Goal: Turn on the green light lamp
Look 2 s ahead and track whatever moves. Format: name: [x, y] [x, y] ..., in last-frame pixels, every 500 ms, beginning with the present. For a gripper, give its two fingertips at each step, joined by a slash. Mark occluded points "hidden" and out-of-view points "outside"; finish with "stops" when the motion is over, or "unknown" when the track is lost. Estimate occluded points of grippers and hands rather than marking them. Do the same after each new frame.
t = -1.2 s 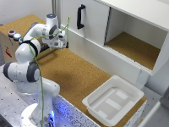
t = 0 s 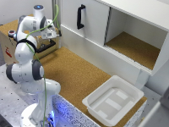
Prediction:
gripper: [49, 36]/[39, 38] [37, 30]/[27, 34] [28, 30]/[19, 35] [24, 31]/[15, 35] [24, 31]/[18, 34]

